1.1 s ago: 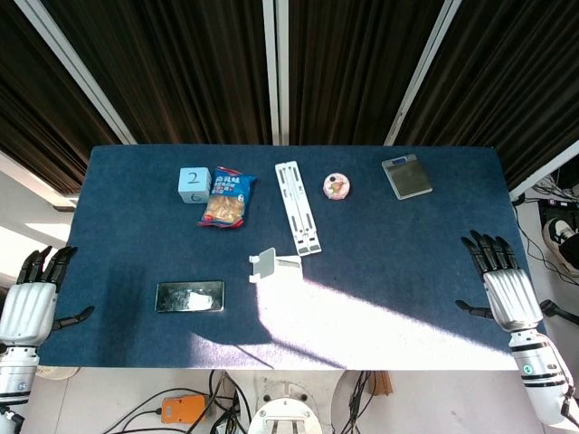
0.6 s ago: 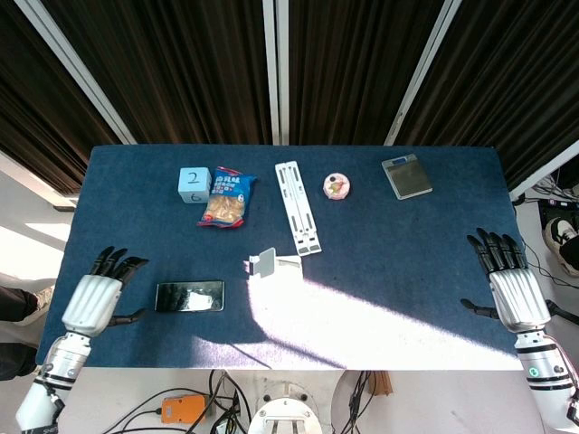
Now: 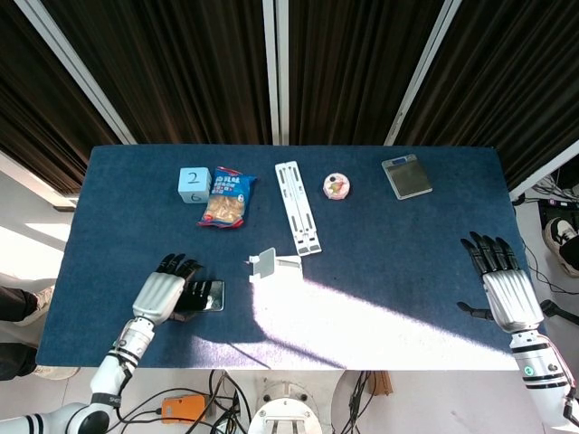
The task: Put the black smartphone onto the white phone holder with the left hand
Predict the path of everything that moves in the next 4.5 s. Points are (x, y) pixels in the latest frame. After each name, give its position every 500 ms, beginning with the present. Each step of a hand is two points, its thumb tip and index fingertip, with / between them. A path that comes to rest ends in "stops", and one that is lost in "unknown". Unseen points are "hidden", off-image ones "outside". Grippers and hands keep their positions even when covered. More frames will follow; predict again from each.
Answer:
black smartphone: (190, 297) (191, 296) (193, 296) (198, 291) (215, 277) (243, 262) (269, 255) stops
left robot hand: (188, 317)/(203, 266) (194, 317)/(204, 270) (194, 316)/(202, 272) (198, 311)/(207, 272) (216, 298)/(221, 257) (246, 284)/(247, 241) (272, 277)/(271, 234) (275, 276)/(272, 235) (274, 277)/(271, 237) (275, 278)/(267, 227)
right robot hand: (457, 304)/(460, 240) (457, 304)/(461, 240) (458, 303)/(463, 240) (460, 303)/(465, 239) (463, 303)/(469, 238) (467, 302)/(475, 238) (470, 303)/(479, 238) stops

